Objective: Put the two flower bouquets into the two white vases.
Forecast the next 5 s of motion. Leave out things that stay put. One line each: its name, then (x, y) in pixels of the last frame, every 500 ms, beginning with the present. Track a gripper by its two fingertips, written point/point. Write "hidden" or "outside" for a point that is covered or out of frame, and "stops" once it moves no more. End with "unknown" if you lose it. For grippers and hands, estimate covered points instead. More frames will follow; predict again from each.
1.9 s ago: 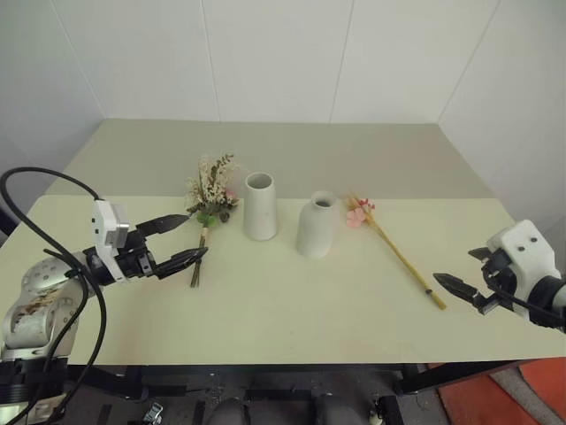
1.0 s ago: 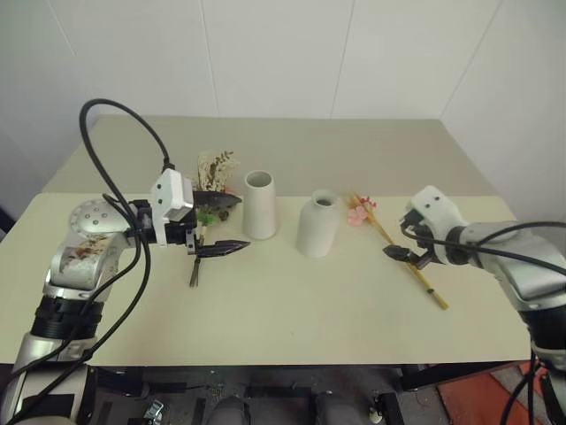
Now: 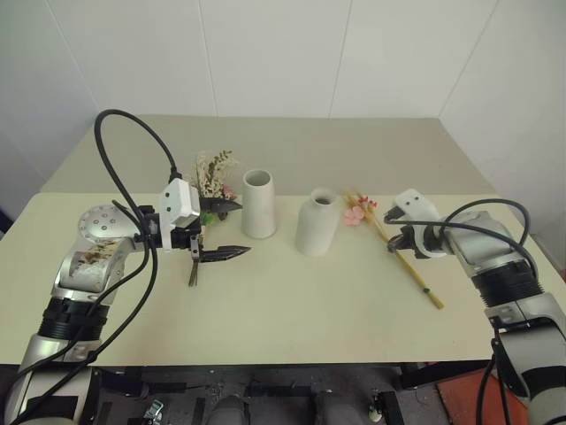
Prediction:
wheat bouquet with pink flowers: (386, 237) (405, 171) (416, 48) (370, 60) (351, 91) (340, 136) (348, 139) (357, 142) stops
rose bouquet with green leaves: (210, 207) (210, 207) (209, 207) (205, 207) (204, 207) (205, 207) (208, 205) (211, 204) (211, 203) (199, 176) (192, 37)
left gripper: (242, 206)/(251, 248) (241, 202)/(251, 242) (237, 186)/(252, 220) (231, 188)/(249, 219) (227, 183)/(246, 215) (221, 184)/(242, 214) (200, 201)/(226, 219) (180, 218)/(210, 225) (194, 226)/(210, 228) (192, 211)/(201, 212) (206, 62)/(216, 61)
right gripper: (394, 241)/(387, 247) (409, 188)/(403, 192) (411, 72)/(405, 75) (365, 90)/(359, 91) (345, 127)/(337, 128) (341, 154)/(324, 158) (333, 187)/(314, 204) (325, 220)/(304, 251) (327, 224)/(305, 253) (333, 230)/(310, 258) (349, 242)/(323, 269)

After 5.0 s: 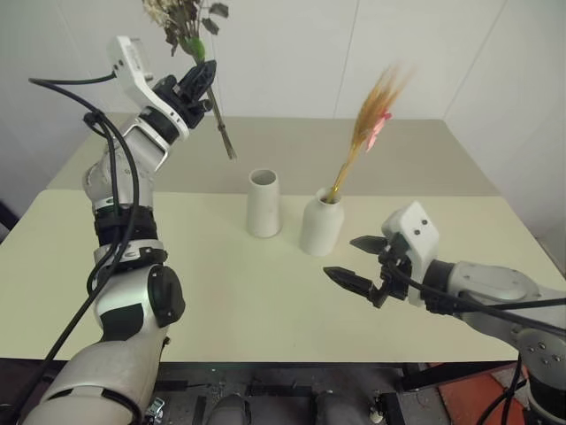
rose bouquet with green leaves: (192, 37) (212, 55) (235, 70) (269, 91) (273, 118) (278, 125) stops
left gripper: (206, 62)/(216, 61) (231, 85)/(239, 84) (252, 106)/(258, 105) (274, 139)/(280, 141) (254, 135)/(276, 153) (224, 146)/(242, 171) (200, 168)/(220, 196) (177, 189)/(197, 220) (174, 200)/(198, 234) (172, 180)/(201, 211) (169, 181)/(195, 212)
right gripper: (349, 242)/(323, 269) (347, 240)/(318, 265) (347, 240)/(317, 264) (348, 236)/(317, 261) (353, 227)/(322, 252) (355, 228)/(325, 253) (390, 233)/(362, 258) (426, 237)/(400, 264) (457, 227)/(428, 250) (455, 221)/(424, 245) (446, 213)/(412, 242)

